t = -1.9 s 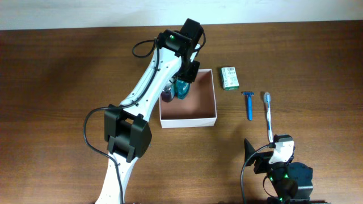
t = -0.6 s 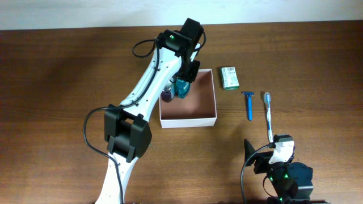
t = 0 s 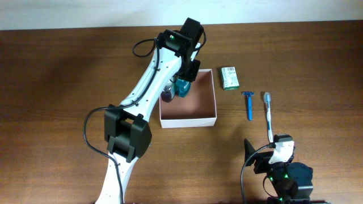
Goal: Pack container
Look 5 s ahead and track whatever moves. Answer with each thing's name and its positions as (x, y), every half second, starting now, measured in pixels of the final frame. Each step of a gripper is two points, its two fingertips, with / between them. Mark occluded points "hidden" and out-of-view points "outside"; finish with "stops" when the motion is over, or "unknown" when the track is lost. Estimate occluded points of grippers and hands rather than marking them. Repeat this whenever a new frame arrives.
robot's left gripper: (181, 74)/(190, 77) (183, 74)/(193, 77) (186, 73)/(196, 76) (186, 73)/(196, 76) (187, 76)/(196, 79) (185, 75)/(197, 79) (188, 66)/(200, 70) (178, 43)/(197, 50) (125, 34)/(157, 37) (84, 41)/(115, 38) (61, 66)/(90, 57)

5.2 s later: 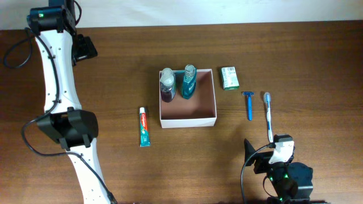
robot's right gripper: (245, 140)/(272, 137) (234, 144)/(258, 133) (238, 135)/(266, 114) (236, 85)/(260, 74) (235, 66)/(259, 61) (233, 67)/(256, 64) (230, 72)/(252, 70) (225, 73)/(248, 69) (222, 78)/(244, 74) (222, 82)/(244, 77) (222, 82)/(244, 77)

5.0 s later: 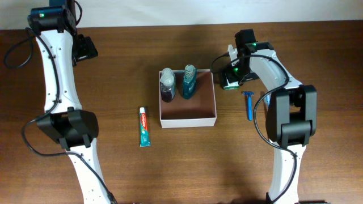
green and white soap box: (230, 78) (230, 78) (232, 77) (233, 75) (235, 67) (238, 58) (241, 50) (240, 43) (233, 37) (232, 46) (221, 68)
robot's right gripper: (222, 82)/(244, 77) (222, 82)/(243, 77) (225, 81)/(240, 77) (222, 79)/(237, 75) (224, 79)/(233, 76) (227, 75)/(235, 73) (233, 47)/(243, 45) (230, 45)/(241, 44) (224, 38)/(234, 38) (223, 43)/(234, 42) (216, 77)/(229, 73)

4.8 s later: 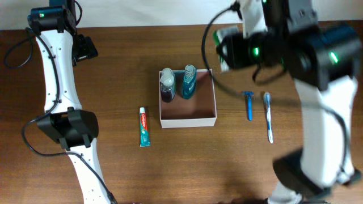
green and white soap box: (229, 49) (210, 97) (191, 105) (181, 112) (186, 107) (189, 104) (188, 105) stops
robot's right gripper: (219, 52)/(232, 49) (199, 100)/(211, 95) (181, 113)/(191, 106) (175, 119)/(183, 110) (184, 107)/(192, 98) (185, 108)/(193, 98) (183, 111)/(191, 101) (184, 112)/(193, 101) (184, 93)/(204, 72) (254, 66)/(285, 63) (266, 90)/(292, 94)

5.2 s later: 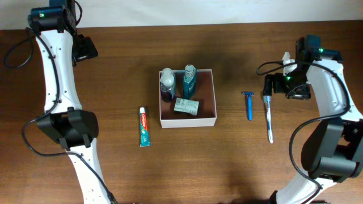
robot's right gripper: (264, 93)/(289, 96) (255, 112)/(277, 115) (255, 116)/(276, 119) (257, 117)/(277, 119) (258, 116)/(278, 118) (265, 87)/(290, 91) (237, 83)/(262, 81) (230, 82)/(251, 82) (235, 86)/(258, 86) (237, 100)/(259, 100) (238, 102)/(260, 102)

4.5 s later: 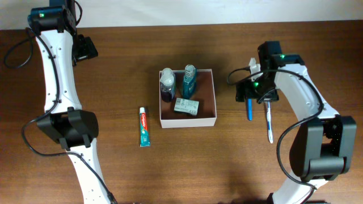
blue razor: (249, 105) (249, 105) (249, 105) (249, 105) (249, 105) (249, 105) (249, 105) (249, 106) (251, 108) (252, 110) (252, 90)
robot's right gripper: (237, 100)/(259, 100) (238, 102)/(260, 102) (238, 104)/(259, 104) (237, 105)/(259, 104) (237, 108)/(259, 106) (237, 107)/(258, 106) (237, 107)/(257, 106) (239, 107)/(256, 106) (248, 107)/(254, 107) (250, 110)/(251, 110) (249, 88)/(249, 88)

